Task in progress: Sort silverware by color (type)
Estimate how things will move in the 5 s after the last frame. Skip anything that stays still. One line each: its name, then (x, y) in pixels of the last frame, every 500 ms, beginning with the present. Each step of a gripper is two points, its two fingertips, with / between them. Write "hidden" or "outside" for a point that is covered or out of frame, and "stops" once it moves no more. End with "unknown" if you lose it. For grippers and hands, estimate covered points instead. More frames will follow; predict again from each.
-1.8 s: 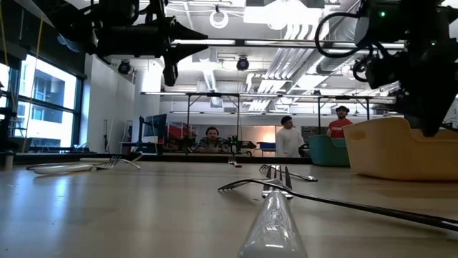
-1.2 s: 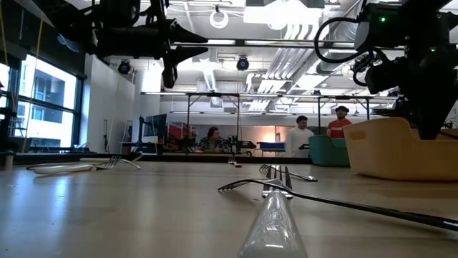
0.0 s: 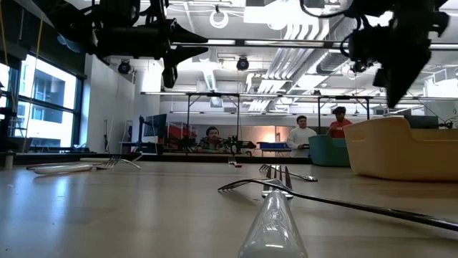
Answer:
robot's left gripper: (208, 49)/(208, 43) (208, 50)/(208, 43) (207, 62)/(207, 62) (181, 98)/(182, 96) (161, 106)/(164, 103) (117, 120)/(119, 116) (81, 148)/(80, 146) (69, 164)/(69, 163) (58, 167)/(59, 167) (90, 132)/(90, 132) (124, 104)/(124, 104)
robot's right gripper: (391, 106)/(391, 107) (314, 72)/(314, 72) (293, 56)/(293, 56) (284, 61)/(284, 61) stops

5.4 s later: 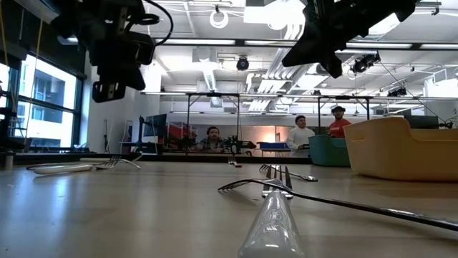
fork with reddish-brown handle: (84, 164) (84, 164) (84, 164) (84, 164) (84, 164) (84, 164) (84, 164) (83, 164) (82, 164) (75, 165) (71, 165)
robot's left gripper: (143, 89)/(143, 89) (160, 73)/(160, 73) (209, 54)/(209, 54) (225, 48)/(225, 48) (221, 48)/(221, 48) (200, 55)/(200, 55) (108, 111)/(109, 110) (98, 144)/(98, 143) (77, 171)/(76, 172) (73, 169)/(73, 168) (92, 149)/(92, 149)

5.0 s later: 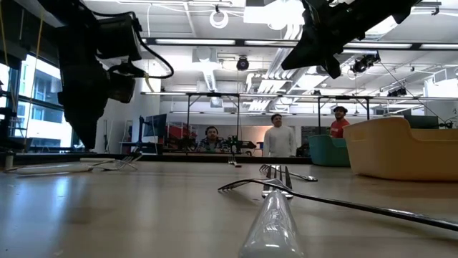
white-handled fork: (65, 168) (69, 169) (76, 169) (94, 167) stops
fork with reddish-brown handle: (71, 165) (70, 164) (73, 160) (100, 130) (156, 79) (186, 56) (205, 38) (210, 27) stops
robot's left gripper: (92, 149)/(92, 149) (67, 174)/(68, 173) (68, 171)/(68, 171) (104, 133)/(104, 133) (166, 73)/(166, 73) (194, 47)/(194, 47) (213, 38)/(213, 38) (213, 28)/(213, 28) stops
robot's right gripper: (282, 67)/(282, 67) (282, 67)/(282, 67) (282, 67)/(282, 67) (282, 67)/(282, 67) (281, 65)/(281, 65) (275, 53)/(275, 54) (267, 30)/(270, 42) (263, 12)/(266, 30) (245, 9)/(249, 34) (211, 17)/(218, 36) (203, 26)/(205, 30)

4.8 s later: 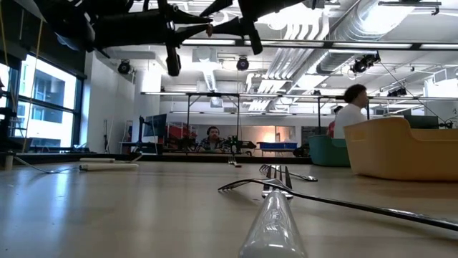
fork with reddish-brown handle: (209, 25) (209, 29) (258, 61) (308, 94) (341, 117) (347, 125) (354, 133) hidden hidden hidden hidden
robot's left gripper: (213, 24)/(213, 24) (213, 27)/(213, 26) (214, 35)/(213, 26) (213, 41)/(213, 33) (213, 42)/(213, 33) (213, 42)/(213, 34) (213, 42)/(213, 34) (211, 44)/(210, 36) (201, 77)/(201, 77) (191, 92)/(191, 92) (183, 107)/(183, 107)
robot's right gripper: (201, 17)/(206, 30) (204, 28)/(204, 28) (226, 33)/(226, 33) (323, 86)/(323, 86) (325, 119)/(325, 119) (340, 131)/(340, 131) (360, 150)/(360, 150) (343, 124)/(346, 121) (309, 80)/(310, 81) (310, 65)/(311, 65) (302, 44)/(302, 44)

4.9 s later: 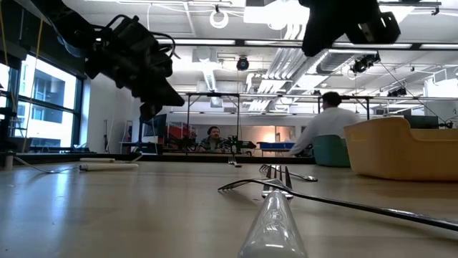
white-handled fork: (108, 160) (108, 160) (108, 160) (108, 160) (107, 160) (106, 160) (105, 160) (105, 160) (114, 149) (123, 139) (154, 107)
robot's left gripper: (184, 104)/(184, 104) (167, 127)/(167, 127) (124, 137)/(125, 136) (140, 132)/(144, 131) (138, 144)/(147, 146) (134, 152)/(143, 156) (127, 158)/(133, 161) (128, 160)/(134, 163) (134, 161)/(135, 162) (149, 142)/(149, 142) (174, 88)/(174, 88)
robot's right gripper: (307, 56)/(308, 56) (310, 42)/(310, 42) (317, 68)/(317, 68) (315, 65)/(315, 65) (309, 62)/(309, 62) (309, 62)/(309, 62) (308, 63)/(308, 63) (308, 63)/(308, 63) (308, 63)/(308, 63) (304, 58)/(304, 58) (298, 50)/(298, 50)

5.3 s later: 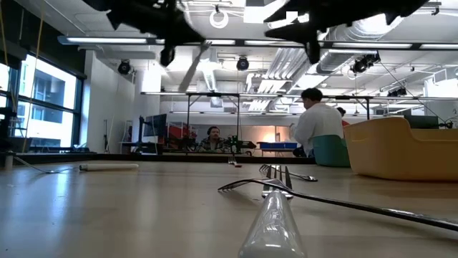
white-handled fork: (192, 69) (230, 9) (233, 5) hidden hidden hidden hidden hidden hidden hidden hidden
robot's left gripper: (203, 41)/(203, 41) outside outside (220, 2)/outside (216, 23)/(216, 19) (210, 43)/(210, 42) (211, 45)/(211, 45) (206, 61)/(206, 61) (177, 61)/(177, 61) (169, 55)/(169, 54) (165, 56)/(165, 56)
robot's right gripper: (264, 23)/(265, 33) (236, 2)/(240, 19) outside outside outside outside outside outside outside/(417, 12) (311, 151)/(321, 160) (330, 211)/(334, 210)

